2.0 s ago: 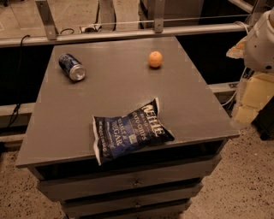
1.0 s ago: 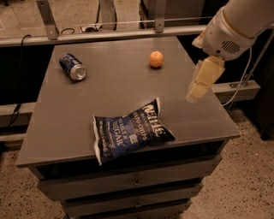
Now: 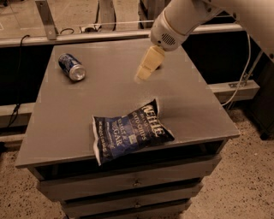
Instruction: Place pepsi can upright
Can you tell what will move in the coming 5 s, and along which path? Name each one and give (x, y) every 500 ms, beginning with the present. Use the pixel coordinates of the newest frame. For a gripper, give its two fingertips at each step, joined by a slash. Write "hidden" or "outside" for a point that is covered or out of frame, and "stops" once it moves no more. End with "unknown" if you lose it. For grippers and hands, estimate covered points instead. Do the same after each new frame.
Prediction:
robot gripper: (138, 80)/(152, 36) (125, 78)/(142, 37) (103, 67)/(124, 33) (84, 57)/(108, 30) (71, 53)/(96, 30) (61, 52)/(87, 32) (56, 57)/(86, 37) (53, 63)/(89, 45) (52, 65)/(87, 47) (53, 68)/(85, 49) (54, 71)/(84, 51)

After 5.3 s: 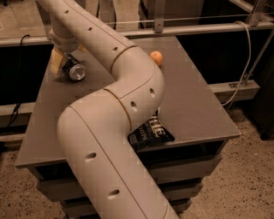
blue pepsi can: (72, 67) (74, 67) (77, 63) (82, 58) (87, 55) (96, 49) (103, 50) (108, 53) (109, 60) (109, 67) (111, 71)
robot gripper: (54, 73)/(83, 52) (60, 72)/(79, 56) (64, 66)/(80, 52) (67, 57)/(83, 45) (71, 50)/(83, 38) (82, 44)/(91, 31) (90, 45)/(98, 31) (98, 50)/(105, 33) (99, 59)/(107, 41) (100, 66)/(108, 47) (104, 70)/(110, 51)

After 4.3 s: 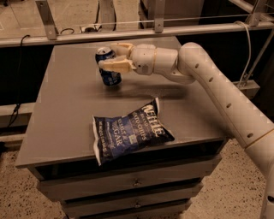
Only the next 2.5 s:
blue pepsi can: (108, 66) (111, 70) (113, 71) stops
robot gripper: (99, 65)/(108, 46) (103, 68)/(109, 50) (106, 72)/(113, 54) (118, 73)/(125, 52) (143, 70)/(151, 39) (168, 67)/(176, 26)

